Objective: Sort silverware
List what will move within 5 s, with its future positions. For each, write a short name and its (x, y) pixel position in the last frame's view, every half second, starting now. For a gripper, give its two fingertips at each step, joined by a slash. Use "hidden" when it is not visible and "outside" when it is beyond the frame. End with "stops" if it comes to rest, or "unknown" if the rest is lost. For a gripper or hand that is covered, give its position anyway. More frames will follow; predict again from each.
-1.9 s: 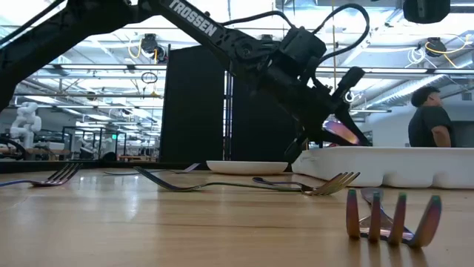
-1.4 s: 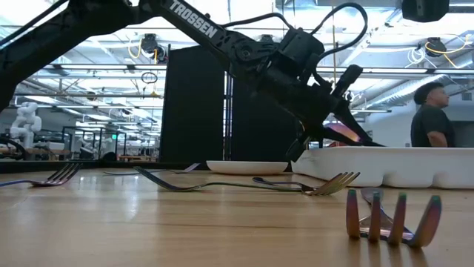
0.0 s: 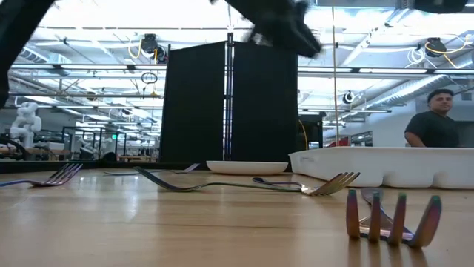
iridescent fork: (387, 217) (387, 217) (387, 217) (387, 217) (387, 217) (384, 216) (384, 216) (384, 216) (384, 216) (374, 213) (374, 213)
iridescent knife: hidden hidden hidden hidden (468, 211) (430, 205) (422, 204) (422, 204) (422, 204) (418, 197) (418, 197)
iridescent fork: hidden hidden hidden (472, 188) (470, 203) (437, 195) (431, 193) (431, 193) (431, 193) (453, 191) (453, 191)
robot's left gripper: (325, 38)/(319, 43) outside outside outside outside outside outside (396, 80)/(416, 63) (395, 108)/(414, 96) (418, 114)/(442, 101) (441, 125)/(472, 116)
robot's right gripper: outside outside outside outside outside (410, 106)/(410, 106) outside outside outside outside outside

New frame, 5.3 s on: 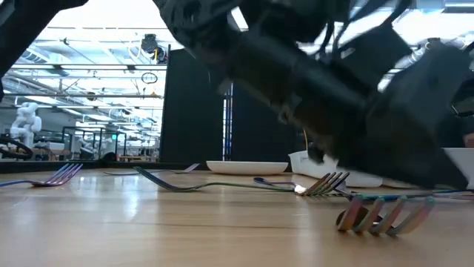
iridescent fork: (374, 213) (370, 212) (336, 207) (318, 204) (313, 197) (317, 172) (327, 145) (326, 159) stops
iridescent knife: (418, 197) (411, 196) (401, 194) (389, 192) (378, 189) (399, 182) (421, 160) (441, 111) (423, 69) hidden hidden
iridescent fork: (453, 191) (438, 193) (432, 194) stops
robot's left gripper: (446, 155)/outside (444, 185)/outside (445, 190)/(461, 193) (473, 161)/outside (462, 170)/outside outside outside outside outside (203, 3)/outside (178, 19)/(178, 15)
robot's right gripper: outside outside outside outside outside outside outside outside (457, 61)/(457, 64) (367, 102)/(369, 103) (365, 156)/(367, 157)

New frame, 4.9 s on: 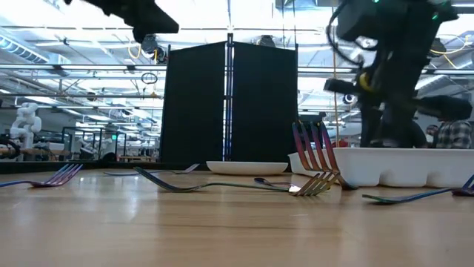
iridescent fork: (156, 171) (156, 171) (156, 171) (156, 171) (156, 171) (158, 171) (158, 171) (158, 171) (159, 168) (163, 150) (227, 80)
robot's left gripper: (178, 20)/(179, 16) (179, 17)/(179, 13) (184, 23)/(184, 18) (166, 73)/(168, 69) (164, 144)/(166, 142) (165, 160)/(167, 159) (170, 148)/(172, 147) (163, 163)/(168, 162) (162, 168)/(163, 168) (162, 145)/(162, 144) (239, 73)/(239, 73)
robot's right gripper: (367, 150)/(369, 150) (376, 161)/(380, 161) (371, 160)/(384, 162) (355, 121)/(373, 128) (338, 68)/(351, 81) (340, 69)/(352, 82) (341, 70)/(353, 82) (342, 69)/(354, 82) (342, 69)/(354, 82) (345, 66)/(357, 80) (342, 52)/(352, 66)

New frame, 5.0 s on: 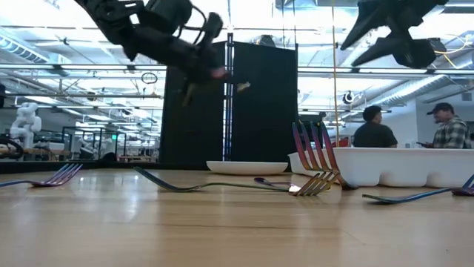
iridescent fork: (227, 80) (314, 95) (372, 134) (383, 139) (387, 148) hidden hidden hidden hidden hidden hidden
robot's left gripper: (239, 73)/(239, 73) (326, 78)/(326, 78) (384, 114)/(384, 114) (375, 128)/(375, 128) (376, 124)/(378, 121) (383, 127)/(385, 124) (399, 101)/(401, 97) (319, 63)/(321, 61) (219, 14)/(220, 12) (55, 57)/(57, 55) outside
robot's right gripper: (342, 52)/(352, 66) (344, 27)/(351, 43) (353, 16)/(357, 32) (355, 15)/(359, 32) (356, 14)/(360, 31) (356, 13)/(359, 30) (354, 9)/(358, 26) outside outside/(345, 2) (327, 7)/(330, 27) (312, 18)/(317, 37)

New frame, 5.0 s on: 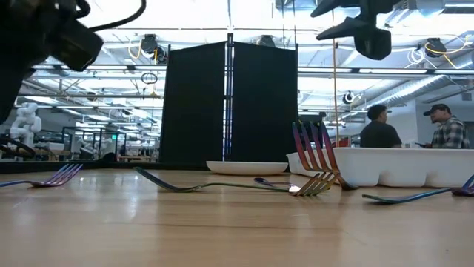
purple-tinted fork: (31, 181) (31, 181) (33, 181) (108, 140) (183, 99) (281, 87) (367, 99) (396, 120) (394, 138) hidden hidden
robot's left gripper: outside outside/(5, 161) (4, 174)/(16, 174) (18, 168)/(19, 168) (133, 90)/(133, 90) (285, 67)/(285, 67) (371, 83)/(371, 83) (394, 110)/(394, 110) (387, 129)/(387, 129) (382, 134)/(385, 128) (385, 113)/(388, 107)
robot's right gripper: (312, 18)/(317, 37) (320, 19)/(321, 40) (332, 30)/(333, 50) (331, 29)/(333, 50) (334, 26)/(335, 47) (349, 11)/(350, 30) outside/(349, 19) outside/(355, 8) stops

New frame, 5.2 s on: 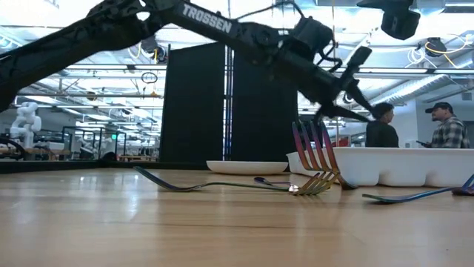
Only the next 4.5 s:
purple-tinted fork: hidden hidden hidden hidden hidden hidden (433, 143) (415, 142) hidden hidden
robot's left gripper: (375, 107)/(380, 100) (315, 110)/(321, 107) outside outside outside outside outside outside outside outside
robot's right gripper: outside/(357, 5) (378, 55)/(383, 66) (403, 131)/(408, 133) (409, 161)/(414, 162) (422, 178)/(425, 178) (432, 165)/(432, 165) (450, 142)/(450, 142) (438, 142)/(438, 142) (429, 152)/(429, 152) (414, 164)/(421, 162)

